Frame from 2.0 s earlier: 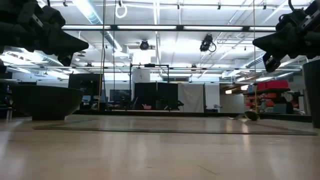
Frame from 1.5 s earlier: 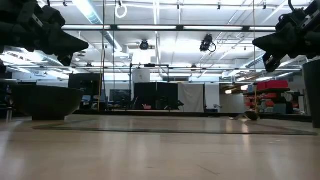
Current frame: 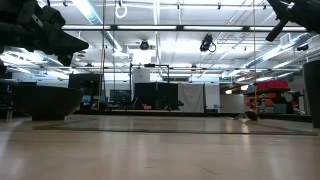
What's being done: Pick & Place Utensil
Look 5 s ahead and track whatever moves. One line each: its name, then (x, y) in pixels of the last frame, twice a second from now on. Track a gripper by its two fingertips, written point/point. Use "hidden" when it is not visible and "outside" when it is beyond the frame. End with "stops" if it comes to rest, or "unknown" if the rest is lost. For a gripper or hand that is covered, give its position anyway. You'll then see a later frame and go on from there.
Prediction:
tall dark cup: (319, 94) (319, 94) (319, 94) (319, 94) (319, 94) (319, 94) (319, 94) (319, 94) (319, 94) (317, 95) (313, 95)
robot's right gripper: outside outside outside outside outside outside outside outside outside outside (300, 95)/outside

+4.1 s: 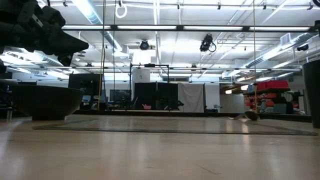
tall dark cup: (319, 94) (317, 95) (311, 95) (288, 73) (236, 58) (211, 68) (213, 84) (217, 94) stops
robot's right gripper: outside outside (297, 97)/outside (286, 76)/(304, 76) (212, 53)/(228, 58) (196, 69)/(209, 69) (203, 86)/(218, 86) (207, 97)/(222, 96) (207, 100)/(224, 99) (216, 106)/(234, 105) (216, 94)/(233, 95)

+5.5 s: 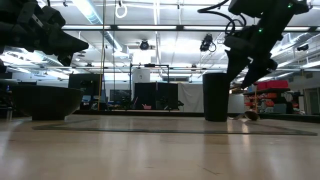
dark round bowl: (47, 102) (47, 102) (47, 102) (47, 102) (47, 102) (47, 102) (47, 102) (47, 102) (49, 101) (70, 83) (113, 73)
robot's left gripper: (88, 47)/(88, 46) (89, 44)/(89, 43) (90, 39)/(89, 38) (83, 4)/(82, 3) (84, 14)/(84, 13) (59, 58)/(58, 54) (67, 77)/(68, 73) (68, 91)/(69, 91) (60, 100)/(60, 101) (80, 75)/(79, 75) (116, 59)/(116, 59)
robot's right gripper: (227, 84)/(243, 89) (222, 49)/(232, 70) outside/(193, 17) outside/(178, 23) outside/(175, 27) outside/(173, 30) outside/(173, 30) outside/(173, 30) outside/(173, 31) outside/(174, 34) outside/(206, 26)

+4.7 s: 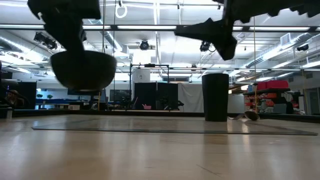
dark round bowl: (83, 71) (133, 75) (165, 91) (168, 96) (170, 100) (171, 103) stops
robot's left gripper: (90, 64)/(90, 64) (138, 65)/(137, 65) (168, 86)/(168, 86) (169, 96)/(169, 96) (173, 94)/(173, 94) (175, 92)/(175, 92) (167, 47)/(168, 44) (124, 19)/(124, 16) (102, 35)/(101, 32) stops
robot's right gripper: outside/(177, 31) outside/(227, 14) outside/(261, 11) outside/(259, 16) outside/(258, 16) outside/(258, 16) outside/(249, 11) outside outside outside outside

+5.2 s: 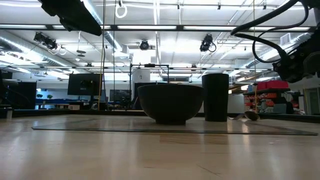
pink straw: hidden hidden hidden hidden (220, 36) (212, 68) (210, 80) (208, 78) stops
robot's left gripper: (102, 34)/(102, 30) (93, 36)/(93, 35) stops
robot's right gripper: outside outside outside outside outside (207, 38)/(207, 38) (201, 45)/(204, 46) (206, 19)/(213, 24) (234, 53)/(243, 56) (243, 82)/(253, 84) (247, 111)/(257, 114)

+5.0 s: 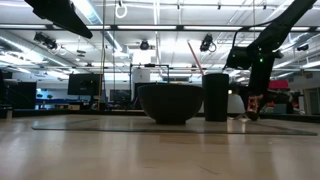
metal spoon: (250, 116) (250, 116) (254, 116) (252, 102) (233, 50) (206, 38) (184, 54) (162, 71) (158, 83) (156, 88) hidden
robot's left gripper: (93, 36)/(92, 35) (93, 36)/(93, 35) (93, 36)/(93, 35) (93, 36)/(93, 35) (93, 36)/(93, 35) (88, 38)/(87, 38) (77, 22)/(76, 21) stops
robot's right gripper: (247, 111)/(257, 114) (251, 119)/(259, 120) (257, 120)/(258, 120) (250, 104)/(251, 104) (231, 54)/(232, 54) (178, 10)/(179, 10) (144, 38)/(145, 38) (151, 67)/(153, 67) (155, 84)/(156, 85) (154, 94)/(155, 95) (156, 98)/(157, 98)

